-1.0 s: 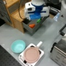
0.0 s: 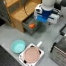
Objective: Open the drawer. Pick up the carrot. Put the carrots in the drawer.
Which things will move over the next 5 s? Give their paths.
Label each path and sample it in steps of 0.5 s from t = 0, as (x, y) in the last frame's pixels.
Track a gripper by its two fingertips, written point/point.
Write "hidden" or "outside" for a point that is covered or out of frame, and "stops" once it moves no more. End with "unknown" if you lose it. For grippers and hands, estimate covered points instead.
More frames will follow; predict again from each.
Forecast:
gray fabric drawer: (34, 22) (34, 22) (34, 22) (34, 22) (34, 22) (34, 22) (34, 22) (34, 22) (34, 22) (33, 21) (32, 20)
orange toy carrot: (32, 26) (32, 26) (32, 26) (32, 26) (32, 26) (32, 26) (32, 26) (32, 26) (31, 25) (30, 24) (27, 23)
green toy vegetable: (39, 21) (39, 21) hidden hidden (39, 21) (39, 21) (39, 21) (39, 21) (38, 20) (36, 19) (34, 18)
gripper: (40, 21)/(49, 24) (42, 21)/(50, 25) (43, 23)/(50, 27) (43, 24)/(50, 28) (43, 24)/(51, 28) (45, 24)/(53, 28) (45, 23)/(52, 27) (45, 24)/(52, 28) (44, 23)/(50, 27) (41, 22)/(48, 26) (39, 20)/(45, 23)

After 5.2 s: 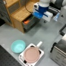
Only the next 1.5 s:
gripper: (38, 18)/(44, 22) (37, 18)/(43, 21) (38, 18)/(45, 22) (39, 19)/(47, 22)

